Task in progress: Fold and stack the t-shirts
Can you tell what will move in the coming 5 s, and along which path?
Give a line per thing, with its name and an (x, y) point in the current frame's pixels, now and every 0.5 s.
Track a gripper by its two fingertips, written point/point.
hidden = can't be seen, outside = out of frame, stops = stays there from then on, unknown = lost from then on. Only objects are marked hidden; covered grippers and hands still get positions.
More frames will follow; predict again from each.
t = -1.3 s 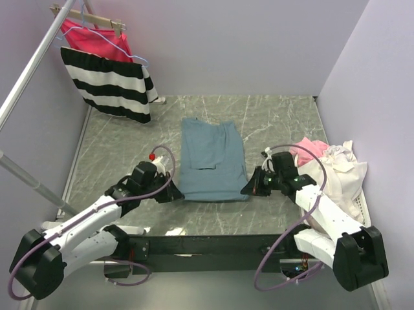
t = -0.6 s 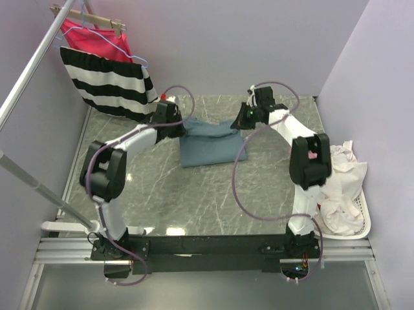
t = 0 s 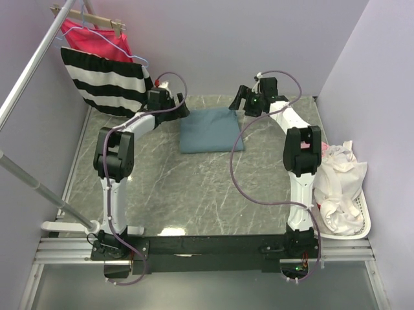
blue t-shirt: (211, 131) (211, 131) (211, 131) (211, 131) (211, 131) (208, 131) (208, 129) (243, 108) (275, 97) (291, 105) (295, 113)
robot's left gripper: (173, 116)/(190, 112) (184, 103)/(199, 101) (185, 113)/(198, 110) (177, 107)/(191, 104) (174, 130)/(189, 125) (177, 129)/(191, 124) (180, 130)/(194, 125) (181, 129)/(196, 125) (184, 129)/(198, 124) (188, 131)/(201, 127) (188, 134)/(201, 129)
robot's right gripper: (229, 108)/(243, 113) (214, 100)/(226, 104) (221, 108)/(234, 114) (237, 95)/(252, 101) (237, 124)/(250, 132) (218, 127)/(229, 133) (219, 132)/(220, 133) (256, 112)/(257, 113) (290, 92)/(291, 93) (308, 112)/(309, 113) (307, 99)/(318, 116)

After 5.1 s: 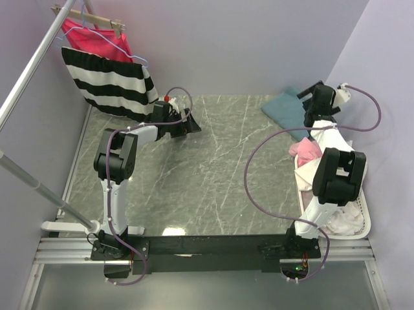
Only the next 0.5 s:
robot's left gripper: (187, 134)/(201, 129) (182, 120)/(199, 119)
robot's right gripper: (305, 94)/(316, 110) (238, 112)/(255, 119)

